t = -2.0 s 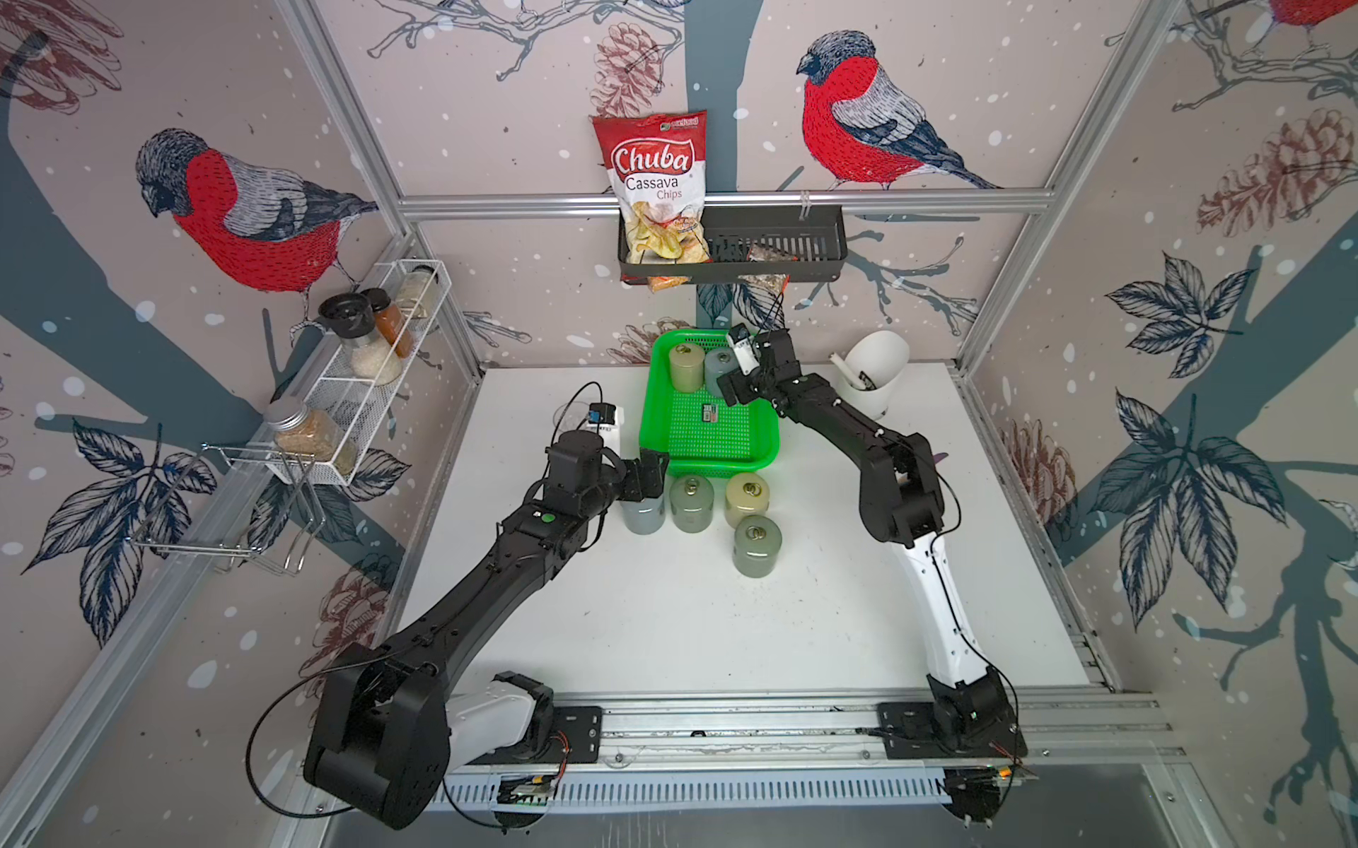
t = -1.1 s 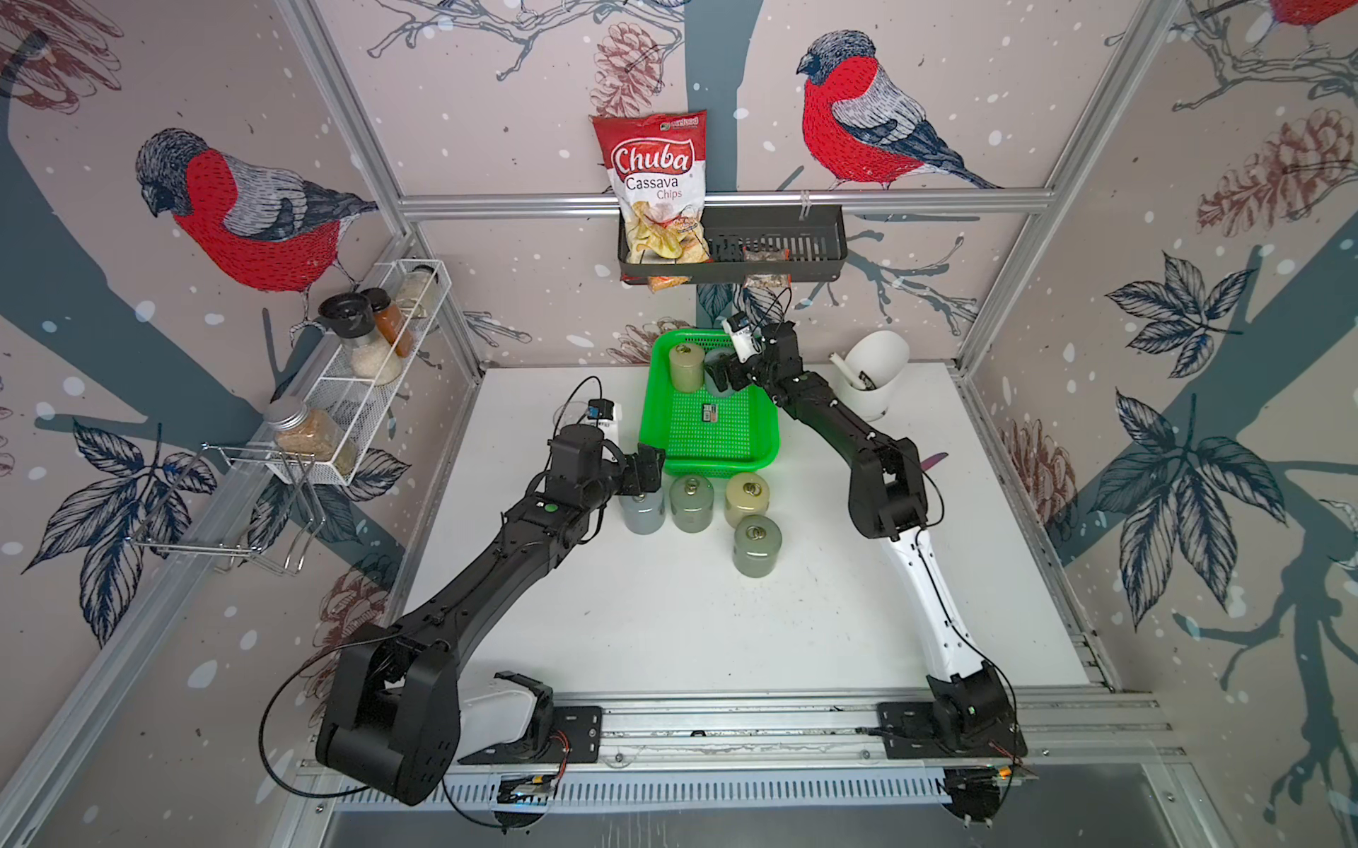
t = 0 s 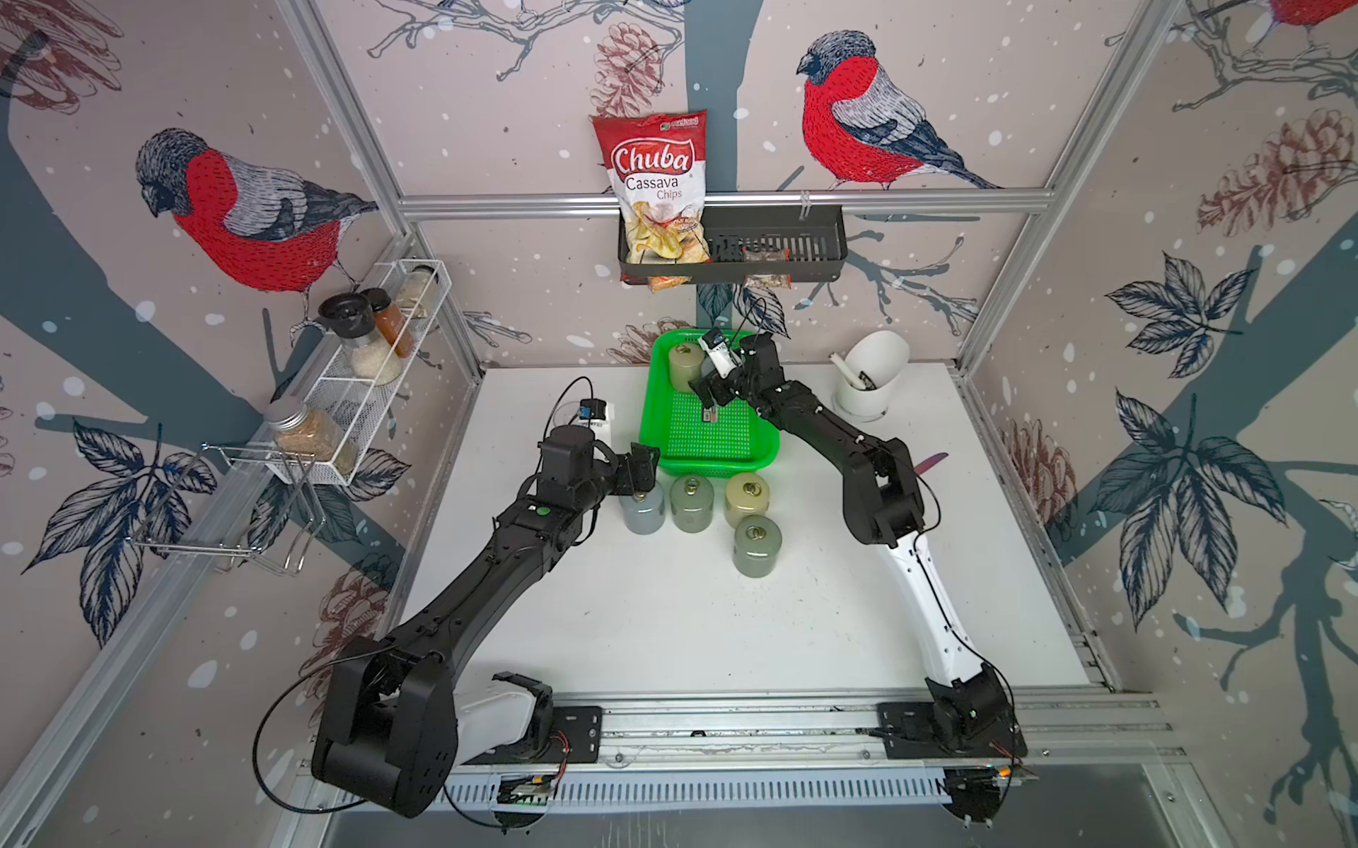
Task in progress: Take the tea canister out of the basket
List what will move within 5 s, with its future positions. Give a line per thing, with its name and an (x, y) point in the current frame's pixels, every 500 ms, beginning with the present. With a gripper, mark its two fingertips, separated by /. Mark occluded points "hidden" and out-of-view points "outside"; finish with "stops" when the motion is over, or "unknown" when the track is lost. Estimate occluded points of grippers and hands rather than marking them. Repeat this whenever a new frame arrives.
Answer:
blue-grey tea canister: (717, 375) (715, 375) (717, 375) (715, 377) (712, 379) (711, 381) (709, 384) (705, 387) (709, 436) (710, 512) (696, 531)
robot's left gripper: (611, 451)/(658, 452) (609, 454)/(656, 454) (610, 455)/(656, 455) (611, 457)/(657, 457) (610, 455)/(657, 455) (608, 453)/(655, 452) (605, 452)/(652, 451) (603, 456)/(650, 456) (622, 474)/(665, 477) (639, 492)/(681, 496) (634, 491)/(677, 494)
robot's right gripper: (688, 385)/(719, 361) (697, 385)/(731, 363) (699, 373)/(735, 354) (694, 388)/(728, 367) (693, 388)/(726, 367) (694, 388)/(723, 370) (693, 406)/(722, 387) (689, 402)/(721, 379) (692, 454)/(725, 421) (693, 532)/(723, 496) (679, 552)/(709, 518)

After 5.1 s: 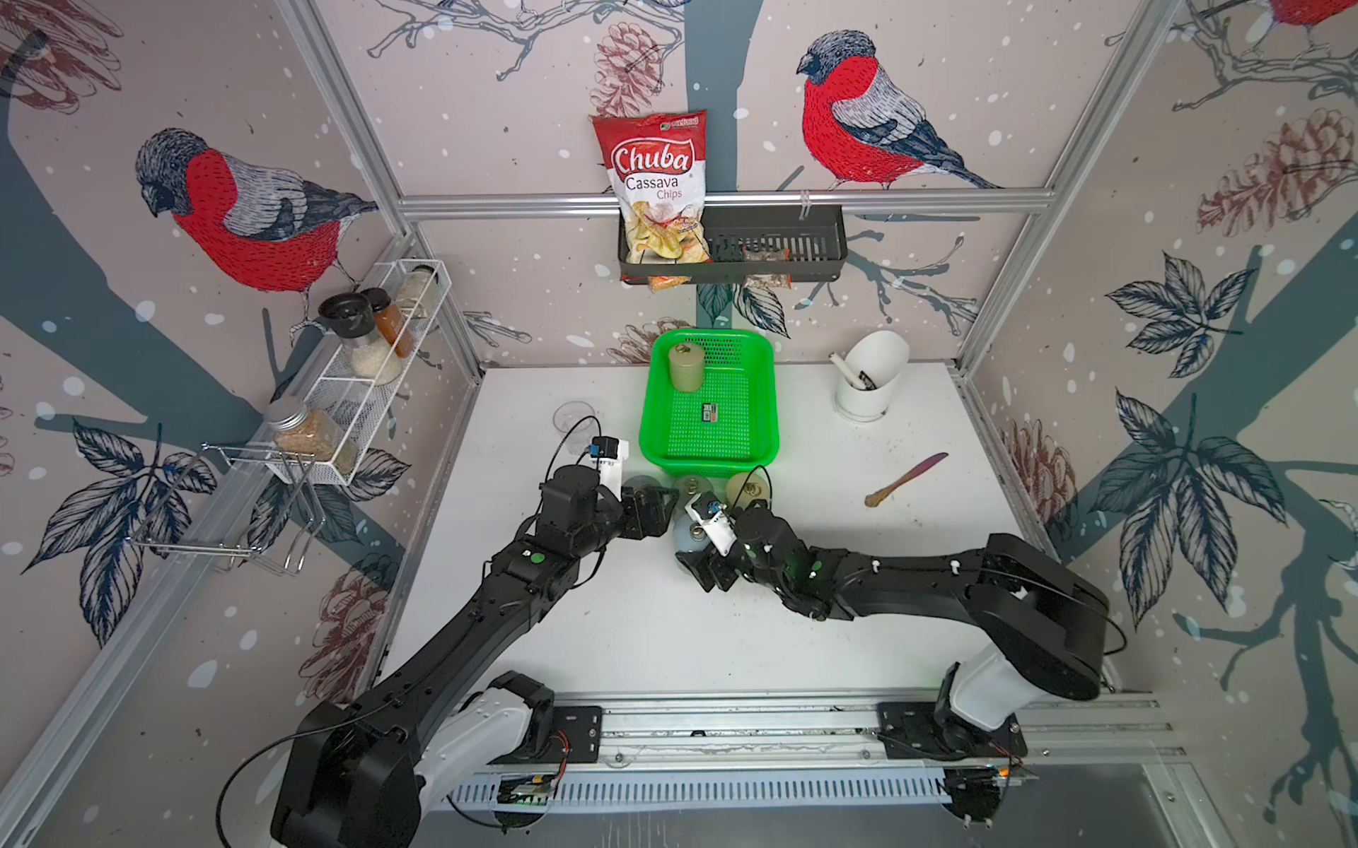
robot's right gripper: (678, 554)/(708, 520) (674, 553)/(704, 520) (675, 563)/(706, 527) (673, 567)/(704, 532) (676, 569)/(707, 535) (677, 566)/(708, 532) (672, 565)/(709, 527) (678, 521)/(722, 483) (822, 485)/(825, 484) (794, 520)/(796, 520) (779, 522)/(781, 521)

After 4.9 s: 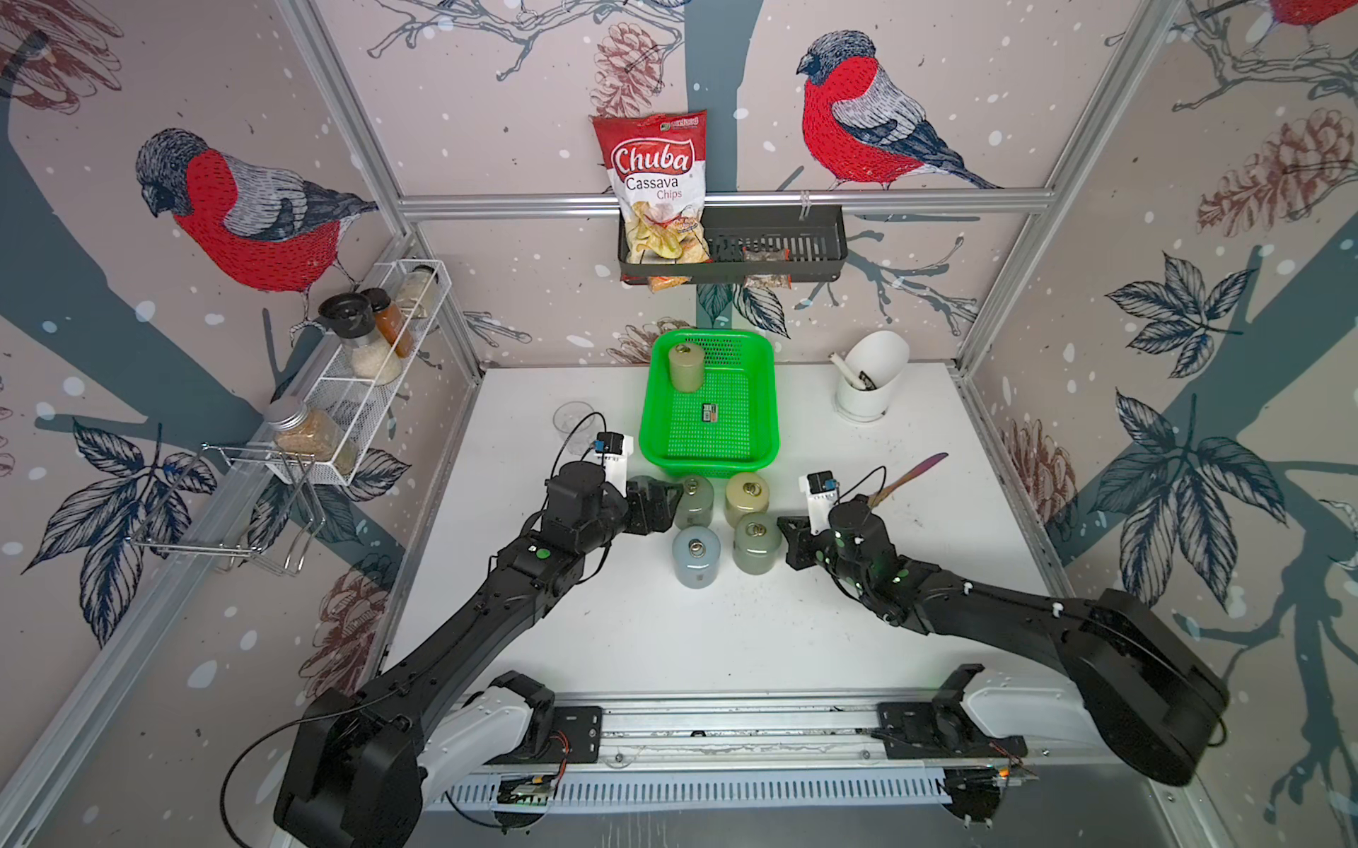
beige tea canister: (685, 367) (685, 367) (685, 367) (685, 367) (686, 367) (694, 368) (699, 370) (702, 371) (703, 373) (707, 377) (713, 381)
robot's left gripper: (638, 485)/(682, 488) (630, 475)/(675, 477) (608, 457)/(654, 454) (589, 472)/(635, 467) (603, 441)/(648, 438) (651, 381)/(692, 384) (684, 361)/(723, 368) (683, 352)/(722, 357) (685, 352)/(722, 359) (696, 355)/(733, 364) (695, 358)/(735, 367)
robot's right gripper: (779, 522)/(781, 521) (789, 464)/(816, 458) (707, 376)/(748, 358) (677, 367)/(712, 352) (681, 379)/(716, 364) (749, 347)/(793, 333) (780, 364)/(828, 348) (794, 377)/(842, 363) stops

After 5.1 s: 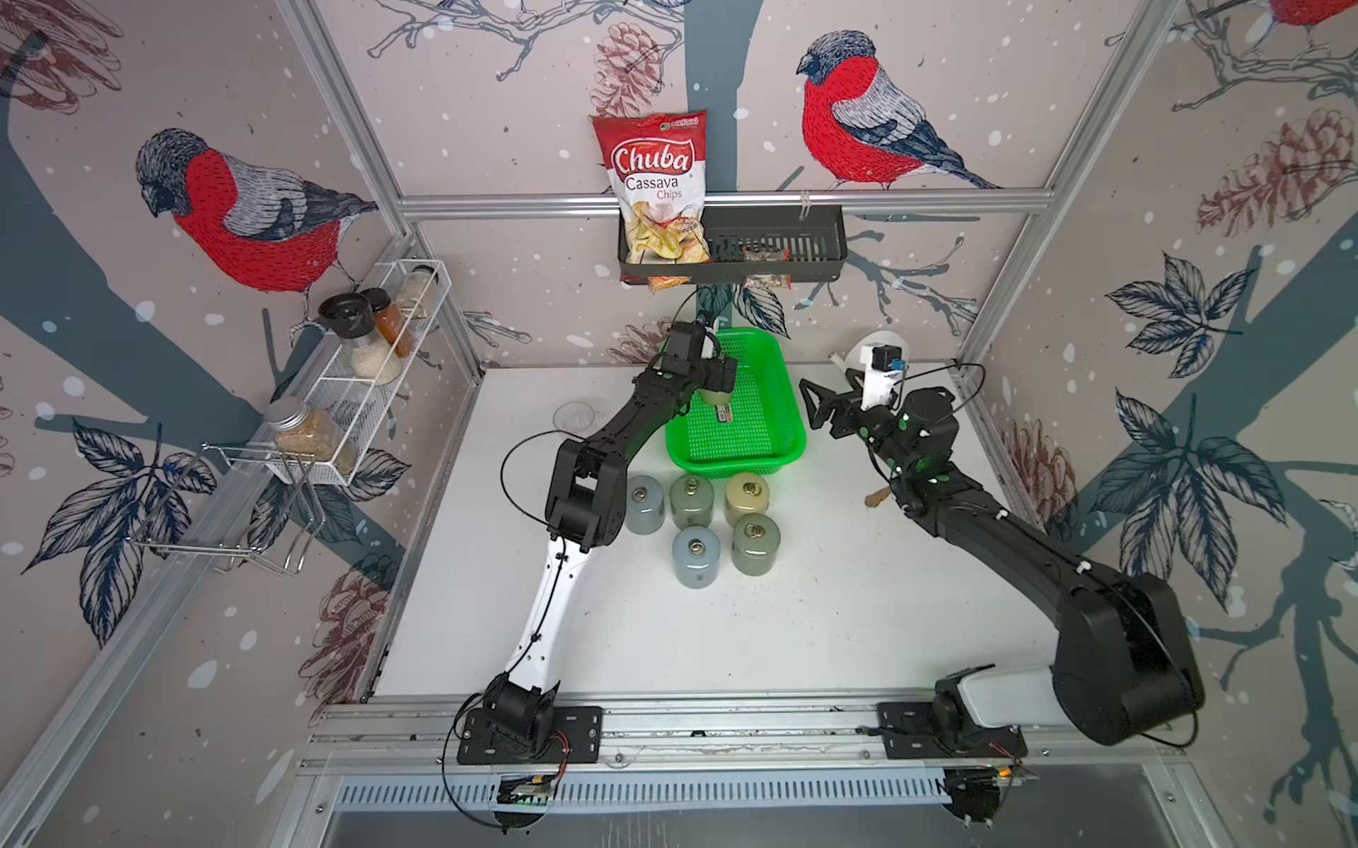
beige tea canister: (715, 382) (715, 382) (719, 381) (724, 379) (724, 378) (724, 384) (729, 374) (721, 386) (667, 481) (626, 536) (628, 546)
robot's left gripper: (696, 357)/(735, 366) (695, 363)/(734, 371) (703, 369)/(740, 379) (703, 372)/(738, 379) (706, 371)/(738, 377) (705, 390)/(738, 397) (709, 367)/(745, 377) (704, 377)/(746, 395) (638, 491)/(683, 505) (602, 545)/(648, 548) (603, 556)/(648, 557)
robot's right gripper: (803, 382)/(847, 372) (802, 386)/(846, 376) (800, 388)/(844, 378) (798, 387)/(841, 377) (797, 387)/(840, 378) (795, 396)/(839, 386) (805, 400)/(851, 387) (802, 423)/(848, 406) (784, 445)/(829, 426) (777, 452)/(821, 434) (773, 456)/(818, 438)

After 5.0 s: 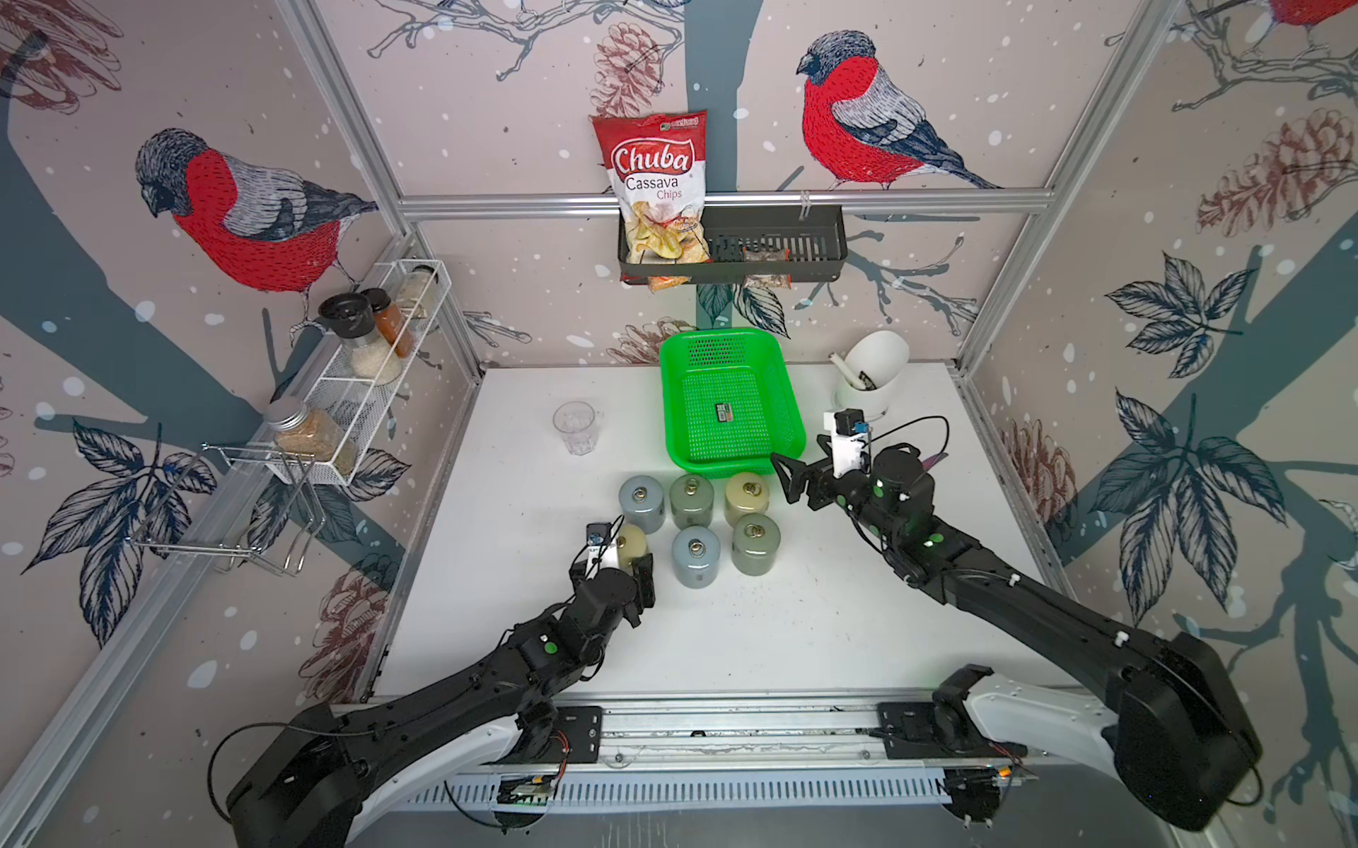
robot's left gripper: (604, 556)/(648, 557) (610, 557)/(654, 557) (615, 555)/(659, 556) (617, 554)/(660, 555) (620, 554)/(663, 556) (620, 550)/(670, 553) (620, 536)/(671, 538) (587, 506)/(642, 502) (518, 500)/(572, 482) (501, 501)/(554, 486) (514, 481)/(567, 474)
robot's right gripper: (773, 456)/(818, 439) (773, 456)/(818, 439) (774, 457)/(819, 440) (774, 457)/(819, 440) (774, 457)/(820, 440) (775, 457)/(820, 440) (775, 456)/(820, 438) (792, 449)/(839, 435) (888, 432)/(941, 445) (917, 472)/(972, 492) (925, 472)/(978, 493)

